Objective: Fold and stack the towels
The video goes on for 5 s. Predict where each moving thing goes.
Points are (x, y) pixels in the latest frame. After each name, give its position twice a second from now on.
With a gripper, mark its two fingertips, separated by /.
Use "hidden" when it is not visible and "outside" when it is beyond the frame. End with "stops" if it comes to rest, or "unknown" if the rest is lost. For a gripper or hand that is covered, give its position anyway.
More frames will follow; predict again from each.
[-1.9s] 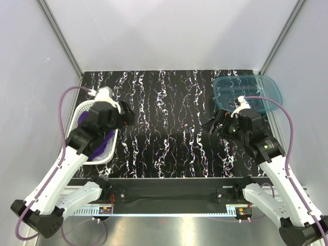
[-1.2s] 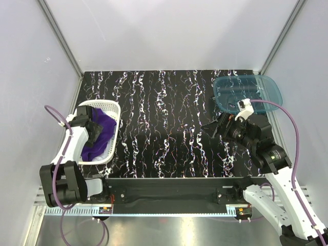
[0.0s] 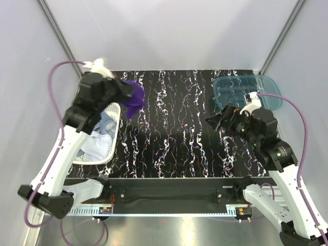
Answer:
purple towel: (132, 98) (194, 162) (193, 165) (189, 160) (178, 145) stops
robot's left gripper: (134, 87)/(134, 87) (156, 147)/(162, 147) (159, 145)/(168, 147) (164, 150)/(164, 150) (153, 118)/(164, 119) (150, 156)/(159, 157) (153, 158)/(161, 158) (157, 157)/(157, 157) (157, 158)/(157, 158) (158, 157)/(158, 157) (160, 156)/(160, 156)
robot's right gripper: (207, 119)/(221, 122) (206, 132)/(220, 136) (209, 141)/(220, 146) (208, 142)/(219, 147) (207, 142)/(215, 145) (206, 158)/(212, 162) (206, 161)/(210, 165) (206, 163)/(211, 168) (206, 164)/(211, 169) (209, 166)/(209, 166) (209, 163)/(209, 163)

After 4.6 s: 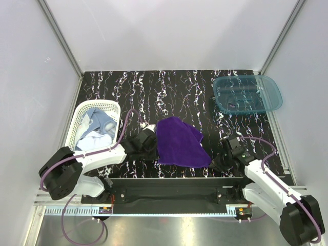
purple towel: (179, 145) (178, 143) (178, 143) (178, 144) (179, 144) (184, 127) (196, 126) (193, 130) (188, 134) (176, 133) (166, 131)
robot's left gripper: (159, 157)/(159, 157) (159, 155)/(159, 155) (158, 154)/(158, 154) (159, 154)/(159, 154) (160, 154)/(160, 154) (163, 131)/(163, 131) (155, 94)/(155, 94) (152, 101)/(152, 101) (145, 111)/(145, 111) (135, 82)/(135, 82) (139, 75)/(139, 75)
robot's right gripper: (209, 166)/(209, 166) (209, 159)/(209, 159) (206, 155)/(208, 157) (205, 161)/(208, 164) (206, 163)/(206, 163) (212, 131)/(212, 131) (248, 107)/(248, 107) (239, 102)/(239, 102) (249, 127)/(249, 127) (236, 91)/(236, 91) (198, 78)/(198, 78)

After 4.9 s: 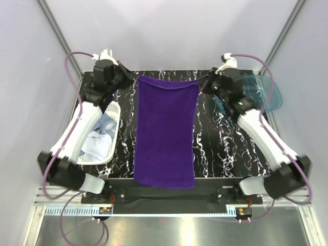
purple towel: (166, 132) (170, 123) (171, 123) (170, 130) (170, 134) (171, 137) (172, 139) (173, 142) (174, 145) (174, 144) (173, 136)
robot's left gripper: (138, 75)/(138, 75) (148, 73)/(148, 73) (144, 91)/(144, 91) (139, 118)/(139, 118) (138, 134)/(138, 134) (138, 141)/(138, 141) (141, 143)/(141, 143) (145, 150)/(145, 150) (144, 157)/(144, 157) (146, 159)/(146, 159) (151, 144)/(151, 144)
robot's right gripper: (198, 80)/(198, 80) (195, 72)/(195, 72) (197, 88)/(197, 88) (199, 128)/(199, 128) (189, 144)/(189, 144) (195, 153)/(195, 153) (196, 151)/(196, 151) (196, 158)/(196, 158) (201, 165)/(201, 165) (198, 161)/(198, 161) (191, 140)/(191, 140)

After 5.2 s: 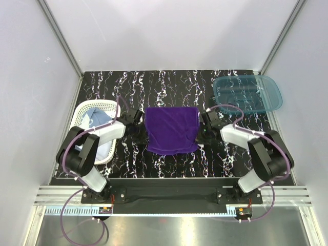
purple towel: (172, 130) (174, 133) (175, 135) (177, 140) stops
robot's left gripper: (148, 143)/(148, 143) (146, 147)/(146, 147) (146, 147)/(146, 147) (149, 156)/(149, 156) (148, 162)/(148, 162) (147, 128)/(156, 127) (149, 123)/(155, 122) (144, 114)/(152, 114) (147, 116)/(153, 117) (147, 116)/(152, 118) (151, 118)/(151, 118)
robot's right gripper: (195, 142)/(195, 142) (201, 152)/(201, 152) (202, 153)/(202, 153) (205, 160)/(205, 160) (205, 161)/(206, 161) (198, 132)/(203, 134) (200, 121)/(204, 121) (200, 118)/(205, 118) (199, 118)/(203, 117) stops

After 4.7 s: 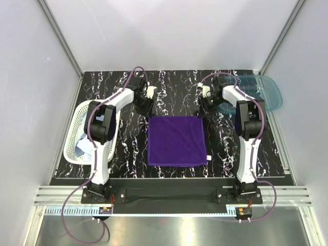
purple towel: (177, 141) (177, 138) (177, 135) (177, 96) (180, 110) (177, 127) (174, 125) (173, 120) (173, 125) (173, 130) (174, 133)
robot's left gripper: (148, 117)/(151, 118) (152, 120)/(152, 120) (149, 109)/(149, 109) (144, 82)/(144, 82) (142, 93)/(142, 93) (142, 109)/(142, 109) (144, 100)/(144, 100) (144, 99)/(144, 99) (142, 108)/(142, 108) (143, 127)/(143, 127) (144, 136)/(145, 136)
robot's right gripper: (199, 118)/(201, 118) (200, 118)/(200, 118) (202, 111)/(202, 111) (210, 82)/(210, 82) (218, 91)/(218, 91) (204, 105)/(204, 105) (197, 98)/(197, 98) (198, 96)/(198, 96) (201, 109)/(201, 109) (199, 126)/(199, 126) (202, 131)/(202, 131)

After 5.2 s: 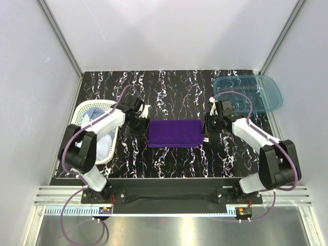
robot's left gripper: (142, 139)/(148, 140) (141, 141)/(150, 140) (143, 142)/(151, 140) (141, 138)/(150, 135) (143, 140)/(147, 139) (146, 139)/(146, 139) (146, 137)/(146, 137) (147, 136)/(147, 136) (143, 147)/(145, 147) (149, 130)/(155, 129) (147, 124)/(155, 122)
robot's right gripper: (202, 133)/(205, 133) (202, 132)/(207, 134) (202, 140)/(205, 141) (202, 140)/(204, 141) (203, 140)/(204, 140) (204, 140)/(204, 140) (204, 137)/(204, 137) (206, 137)/(206, 137) (205, 147)/(206, 148) (197, 135)/(200, 137) (198, 135)/(204, 136)

